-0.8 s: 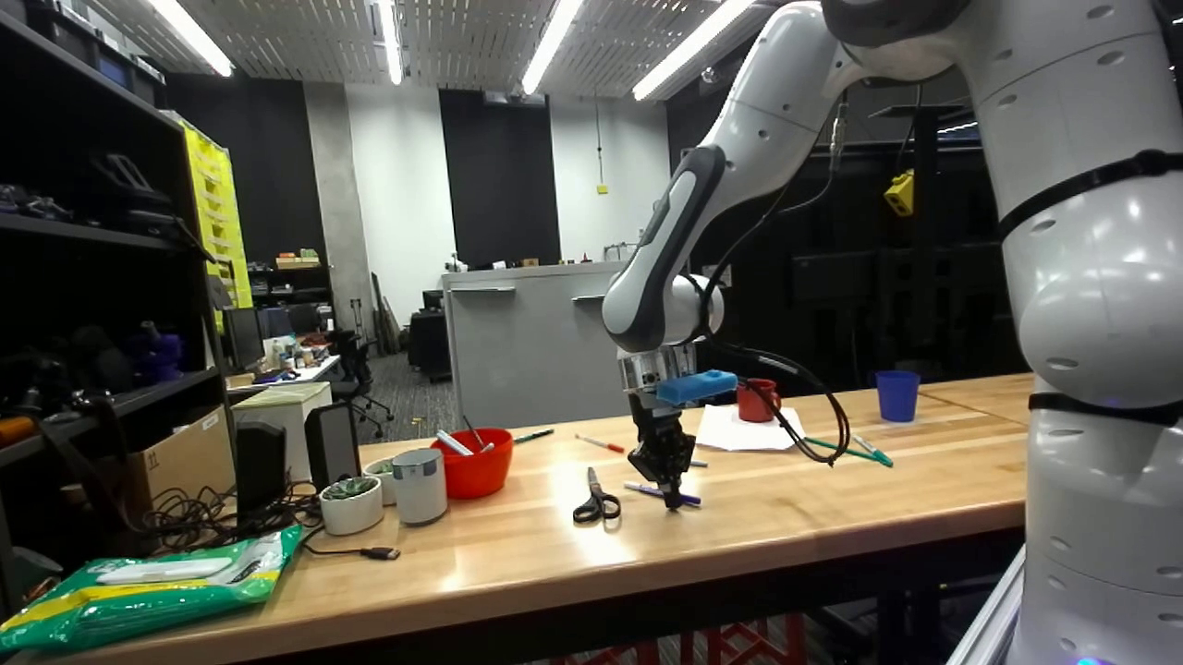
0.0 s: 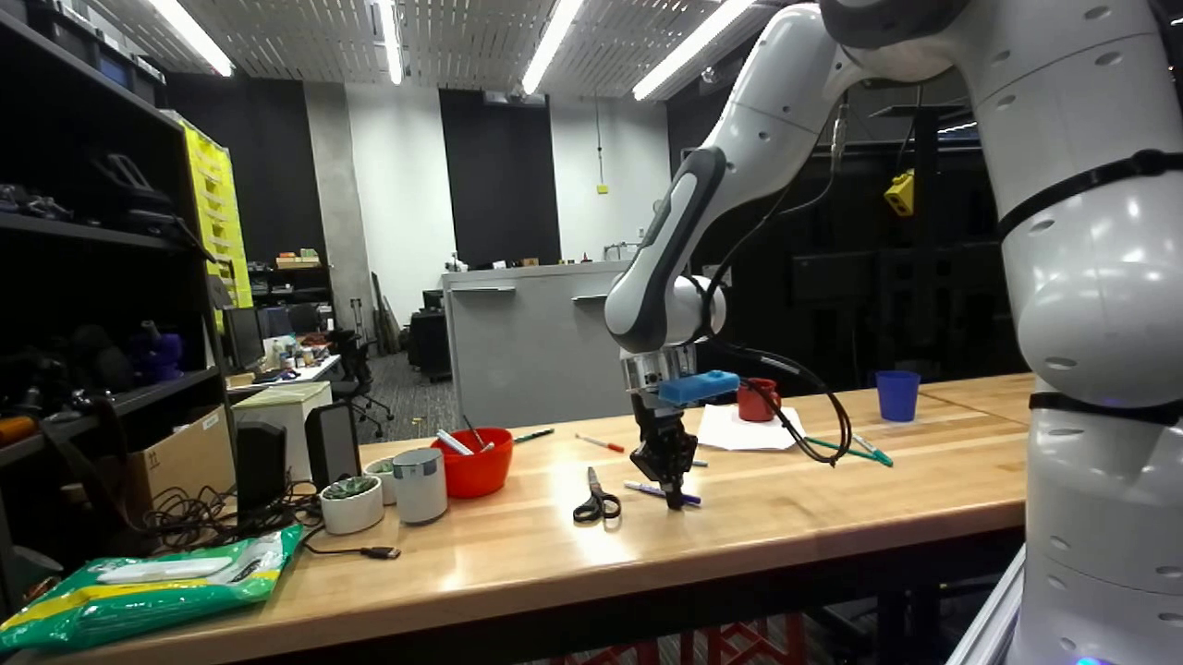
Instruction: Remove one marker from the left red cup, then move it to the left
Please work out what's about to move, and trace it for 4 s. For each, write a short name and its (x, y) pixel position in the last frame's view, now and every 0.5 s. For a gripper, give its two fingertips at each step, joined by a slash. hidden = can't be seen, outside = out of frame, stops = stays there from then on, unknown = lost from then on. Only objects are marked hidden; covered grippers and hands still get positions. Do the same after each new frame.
white marker with blue cap: (664, 493) (664, 493) (667, 490) (671, 486) (677, 479) (684, 468) stops
gripper: (677, 508)/(677, 508) (679, 507)/(679, 507) (682, 505)/(682, 506) (686, 504)/(686, 504) (686, 495)/(677, 500) (672, 436)/(645, 453) (646, 385)/(602, 405) (628, 372)/(578, 390) (605, 372)/(555, 384)

